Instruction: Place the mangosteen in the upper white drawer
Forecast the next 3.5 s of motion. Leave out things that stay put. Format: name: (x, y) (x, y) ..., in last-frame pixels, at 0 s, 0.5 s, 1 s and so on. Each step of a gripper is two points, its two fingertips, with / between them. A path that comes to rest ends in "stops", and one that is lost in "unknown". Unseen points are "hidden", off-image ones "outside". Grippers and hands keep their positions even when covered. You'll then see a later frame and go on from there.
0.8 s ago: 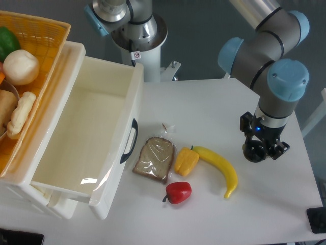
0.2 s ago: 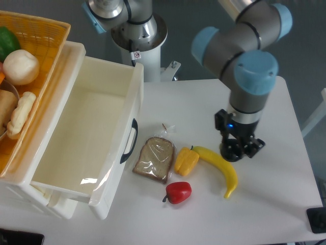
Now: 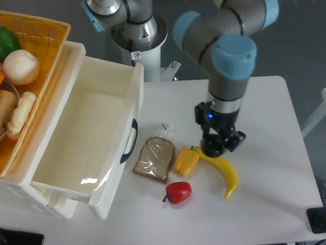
dark round mangosteen: (212, 146) (164, 132) (129, 112) (107, 117) (92, 129) (94, 161) (93, 181) (91, 185)
gripper: (213, 146)/(212, 145) (165, 131)/(164, 130) (132, 108)/(132, 107) (109, 114)/(109, 114) (102, 132)/(94, 118) (96, 137)/(83, 111) (106, 131)/(81, 107) (182, 128)/(150, 111)

